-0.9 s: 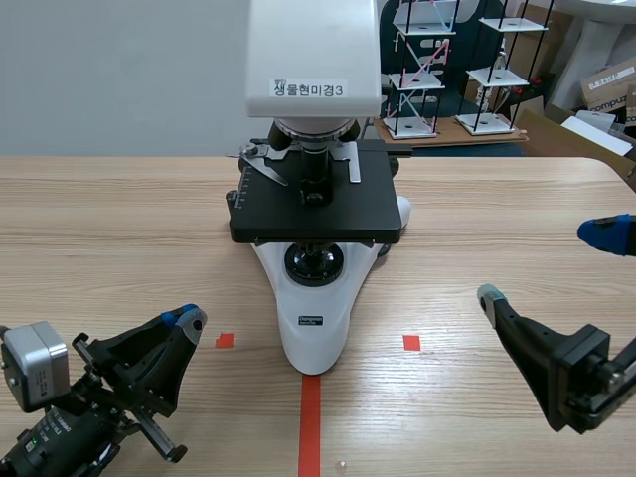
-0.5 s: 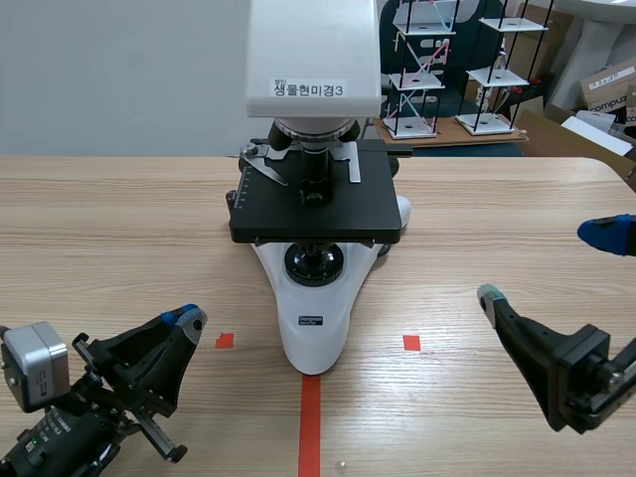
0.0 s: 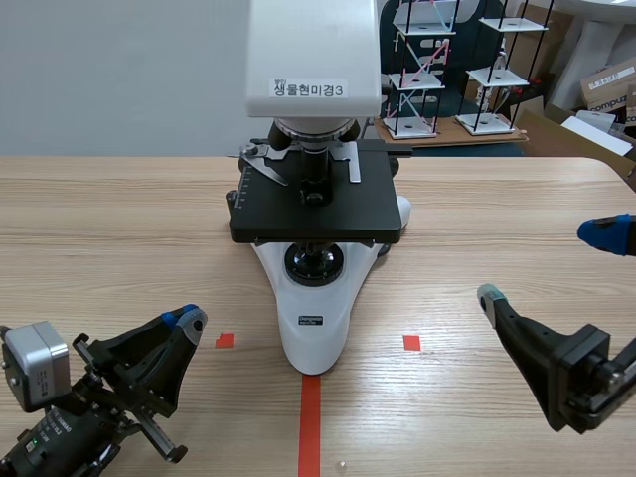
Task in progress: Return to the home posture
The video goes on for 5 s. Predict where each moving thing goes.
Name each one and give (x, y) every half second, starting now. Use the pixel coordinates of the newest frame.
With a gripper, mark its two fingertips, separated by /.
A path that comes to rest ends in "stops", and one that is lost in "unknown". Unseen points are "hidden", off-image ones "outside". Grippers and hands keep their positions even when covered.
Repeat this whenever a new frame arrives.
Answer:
left gripper: (201, 315)/(194, 309) (201, 315)/(194, 309) (201, 315)/(194, 309) (183, 314)/(175, 308) (96, 320)/(37, 264) (117, 385)/(27, 258) (119, 340)/(13, 223) (117, 337)/(12, 225) (119, 340)/(15, 229) (119, 340)/(16, 229) (131, 362)/(27, 243)

